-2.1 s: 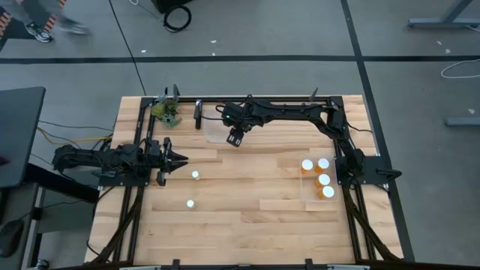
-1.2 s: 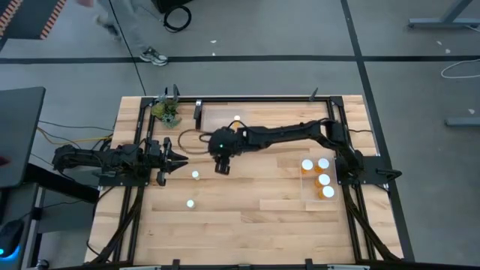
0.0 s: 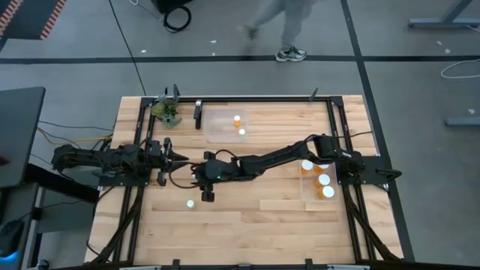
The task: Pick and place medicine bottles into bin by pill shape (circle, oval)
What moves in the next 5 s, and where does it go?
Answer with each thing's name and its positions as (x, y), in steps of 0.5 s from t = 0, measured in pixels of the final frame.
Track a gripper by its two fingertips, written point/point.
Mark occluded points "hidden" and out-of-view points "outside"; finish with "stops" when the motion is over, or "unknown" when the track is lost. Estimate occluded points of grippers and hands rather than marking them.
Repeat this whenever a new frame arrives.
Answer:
robot's left gripper: (189, 159)/(188, 163) (189, 159)/(189, 163) (189, 159)/(189, 163) (189, 159)/(188, 163) (189, 160)/(188, 163) (189, 160)/(188, 163) (190, 162)/(189, 166) (191, 165)/(191, 169) (187, 164)/(189, 171) (185, 169)/(188, 177) (190, 172)/(192, 183)
robot's right gripper: (191, 183)/(192, 174) (198, 176)/(198, 167) (231, 157)/(231, 149) (270, 149)/(271, 142) (288, 154)/(288, 147) (296, 158)/(296, 151) stops

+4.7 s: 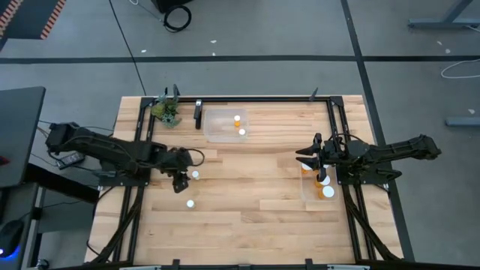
small white-capped bottle with yellowish pills: (196, 175) (196, 175) hidden hidden hidden (215, 140) hidden hidden hidden hidden hidden
robot's left gripper: (188, 172)/(190, 180) (193, 171)/(195, 181) (196, 173)/(197, 181) (197, 174)/(198, 180) (207, 165)/(208, 171) (217, 136)/(218, 142) (220, 122)/(221, 127) (224, 119)/(226, 124) (218, 122)/(220, 126) (214, 119)/(216, 124) (213, 119)/(216, 125)

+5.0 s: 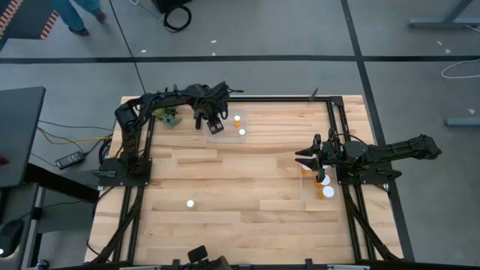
robot's left gripper: (213, 119)/(216, 125) (211, 118)/(214, 125) (216, 117)/(218, 126) (220, 144)/(220, 154) (209, 163)/(209, 173) (183, 175)/(184, 185) (175, 194)/(176, 204) (184, 198)/(185, 209) (190, 202)/(190, 213) (191, 202)/(191, 210) (191, 202)/(191, 209)

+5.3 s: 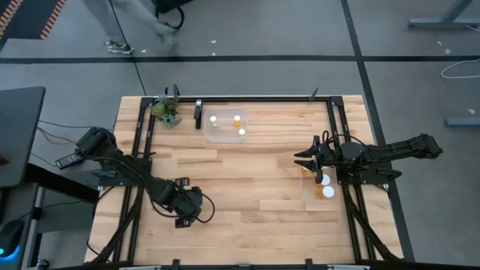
robot's left gripper: (191, 202)/(191, 209) (192, 199)/(193, 206) (196, 196)/(196, 202) (203, 184)/(203, 190) (212, 166)/(212, 172) (220, 146)/(220, 152) (225, 126)/(226, 131) (226, 124)/(226, 129) (224, 127)/(224, 132) (226, 125)/(226, 131) (228, 125)/(228, 130)

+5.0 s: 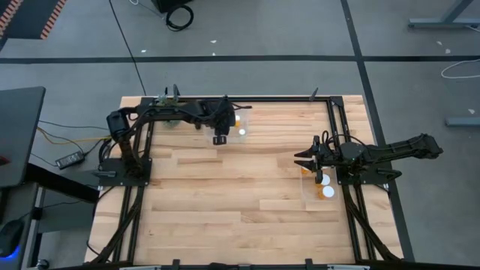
robot's left gripper: (228, 125)/(228, 130) (227, 128)/(227, 133) (226, 126)/(227, 135) (225, 122)/(225, 131) (225, 119)/(225, 127) (222, 123)/(223, 131) (210, 137)/(212, 145) (198, 145)/(200, 153) (192, 148)/(194, 156) (188, 150)/(190, 158) (188, 152)/(189, 159)

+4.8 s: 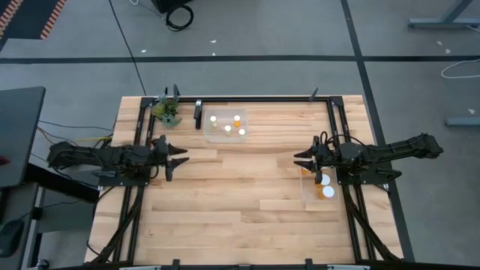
robot's right gripper: (293, 162)/(293, 156) (293, 162)/(293, 156) (293, 162)/(293, 156) (293, 162)/(293, 156) (294, 161)/(294, 155) (295, 155)/(295, 149) (297, 159)/(296, 153) (302, 157)/(301, 151) (299, 159)/(299, 154) (299, 164)/(298, 158) (297, 168)/(296, 162)

